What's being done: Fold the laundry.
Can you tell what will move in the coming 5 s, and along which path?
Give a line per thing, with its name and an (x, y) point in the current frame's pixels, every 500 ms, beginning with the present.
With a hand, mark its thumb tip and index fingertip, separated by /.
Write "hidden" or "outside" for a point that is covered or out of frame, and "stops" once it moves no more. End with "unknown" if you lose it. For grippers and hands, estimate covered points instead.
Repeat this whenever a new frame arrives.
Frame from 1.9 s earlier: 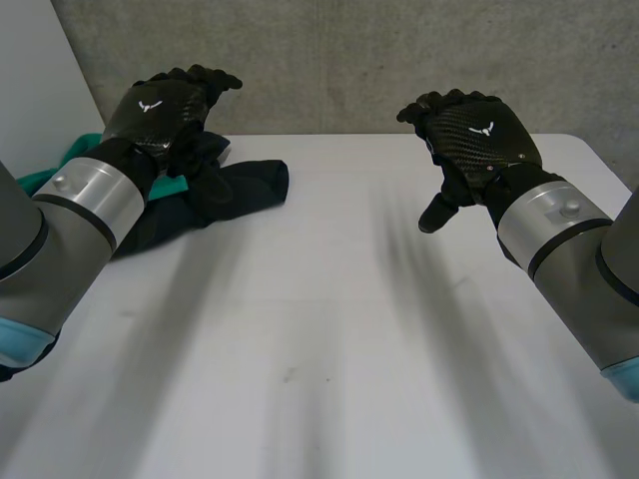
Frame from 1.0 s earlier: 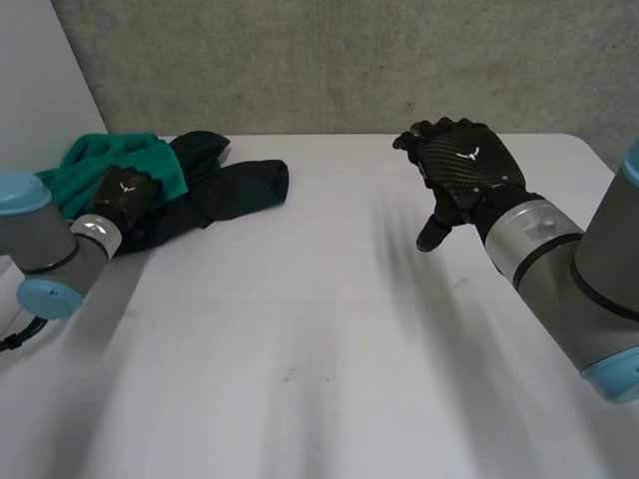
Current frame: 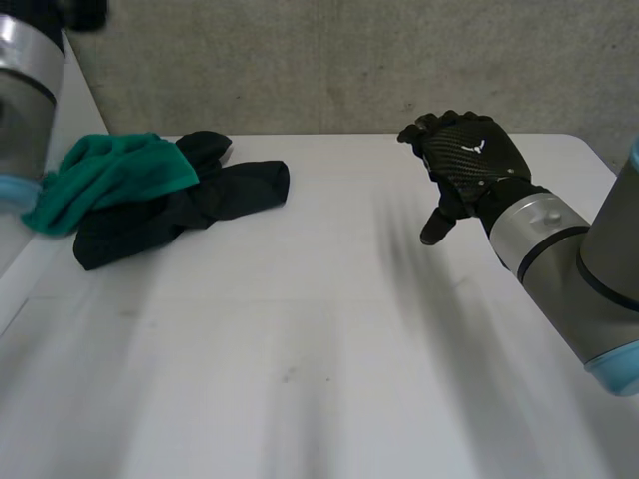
green towel: (108, 182) (108, 182) (118, 166) (205, 215) (292, 265) (343, 291) (339, 284) (335, 276) (349, 272) (367, 270) (384, 267)
left robot hand: (98, 22)/(105, 2) (118, 190)/(131, 131) (112, 145)/(121, 110) (181, 165)/(199, 106) (250, 185)/(277, 103) (274, 201)/(304, 113) (229, 208)/(255, 144) (184, 216)/(206, 175) (190, 235)/(212, 195) (209, 256)/(233, 212) (228, 277)/(254, 230)
right robot hand: (425, 241)/(399, 139) (425, 242)/(399, 140) (428, 254)/(401, 158) (451, 245)/(426, 148) (474, 236)/(450, 139) (484, 239)/(460, 149) (474, 260)/(450, 187) (463, 280)/(440, 226) (478, 300)/(453, 239) (499, 318)/(472, 246) (520, 337)/(491, 253)

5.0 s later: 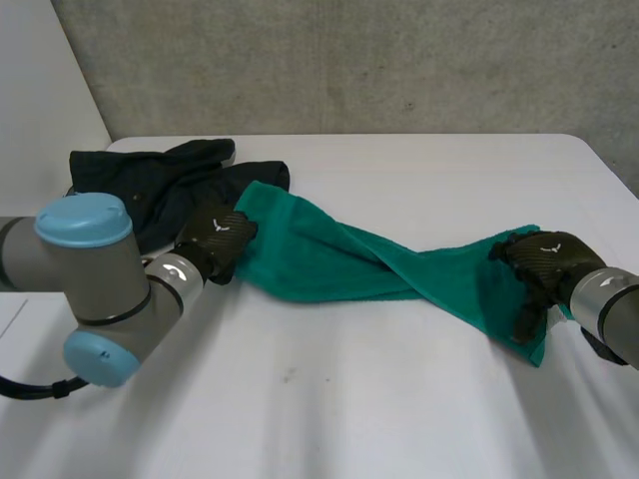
green towel: (384, 267) (364, 298) (359, 309) (393, 297) (395, 293) (386, 294) (380, 283) (375, 269) (370, 254) (369, 251) (365, 234)
left robot hand: (228, 277)/(254, 230) (226, 374)/(271, 306) (242, 263)/(268, 188) (279, 281)/(305, 214) (279, 234)/(297, 191) (270, 226)/(285, 188) (261, 236)/(277, 198) (253, 245)/(269, 209) (244, 255)/(260, 219) (243, 260)/(259, 223) (237, 244)/(254, 203)
right robot hand: (520, 337)/(491, 253) (467, 311)/(447, 253) (477, 275)/(457, 249) (461, 224)/(446, 201) (467, 217)/(454, 194) (477, 227)/(461, 203) (481, 254)/(469, 215) (483, 284)/(477, 229) (485, 314)/(485, 243) (459, 327)/(458, 261) (486, 252)/(482, 222)

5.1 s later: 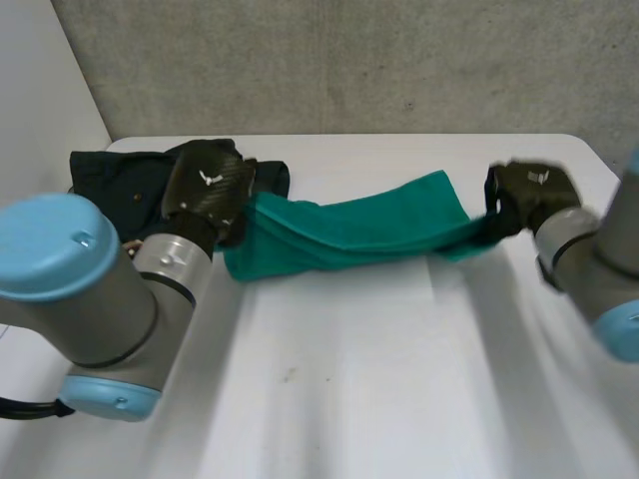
green towel: (364, 230) (382, 238) (353, 156) (335, 133) (345, 189) (355, 245) (365, 276) (375, 289) (384, 294) (389, 287) (391, 284)
left robot hand: (236, 239)/(253, 198) (247, 212)/(263, 179) (231, 151)/(247, 112) (211, 165)/(227, 119) (201, 244)/(217, 197) (190, 324)/(207, 276) (188, 331)/(205, 288) (193, 291)/(209, 257) (201, 268)/(217, 226) (214, 270)/(230, 196) (224, 279)/(240, 192)
right robot hand: (494, 234)/(489, 212) (505, 209)/(491, 187) (521, 135)/(504, 108) (531, 134)/(513, 103) (535, 204)/(513, 172) (538, 273)/(513, 240) (541, 289)/(517, 257) (545, 268)/(523, 240) (554, 270)/(529, 234) (570, 306)/(535, 244) (578, 315)/(549, 266)

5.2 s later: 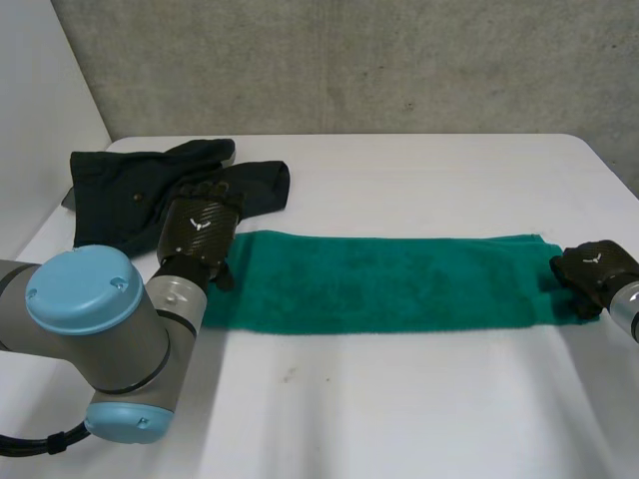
green towel: (391, 284) (412, 281) (404, 285) (378, 294) (373, 296) (343, 301) (332, 303) (332, 303) (330, 300) (327, 293) (324, 285)
left robot hand: (227, 285)/(243, 198) (225, 280)/(240, 190) (230, 276)/(243, 184) (250, 276)/(268, 183) (274, 278)/(296, 181) (288, 273)/(305, 177) (296, 267)/(323, 167) (301, 260)/(348, 153) (304, 257)/(362, 147) (304, 262)/(361, 154) (304, 267)/(359, 161)
right robot hand: (579, 311)/(556, 277) (498, 251)/(464, 219) (417, 244)/(373, 195) (421, 304)/(383, 242) (472, 323)/(451, 275) (409, 308)/(384, 234) (394, 315)/(371, 231) (410, 338)/(394, 252) (411, 341)/(400, 263) (391, 315)/(380, 256) (371, 288)/(359, 249)

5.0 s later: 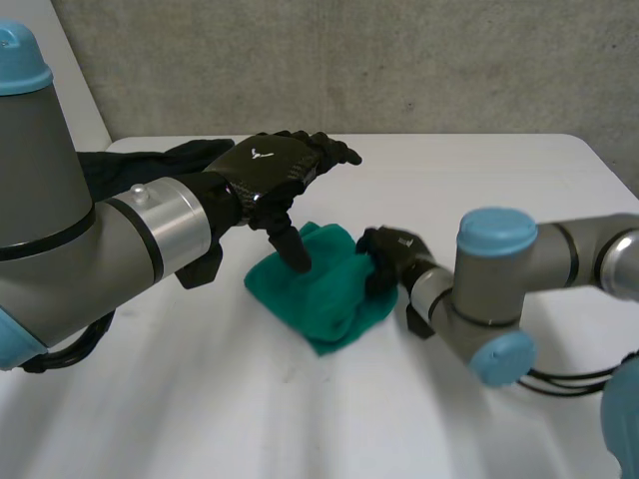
green towel: (324, 285) (505, 211) (591, 211) stops
black shorts: (170, 198) (170, 198) (170, 198) (170, 198) (170, 198) (185, 200) (239, 242) (298, 304) (276, 289) (260, 251) (374, 220)
left robot hand: (304, 267)/(359, 161) (304, 274)/(359, 168) (305, 278)/(359, 174) (253, 238)/(296, 141) (155, 192)/(172, 134) (200, 211)/(213, 181) (276, 232)/(299, 183) (249, 273)/(282, 210) (155, 236)/(182, 193) (203, 173)/(216, 133) (477, 267)/(499, 220)
right robot hand: (371, 288)/(359, 249) (542, 214)/(543, 182) (627, 228)/(633, 198) outside (424, 271)/(382, 189) (436, 319)/(392, 236) (462, 309)/(422, 224) (461, 312)/(420, 226) (445, 327)/(401, 240) (464, 317)/(422, 233) (525, 269)/(496, 198)

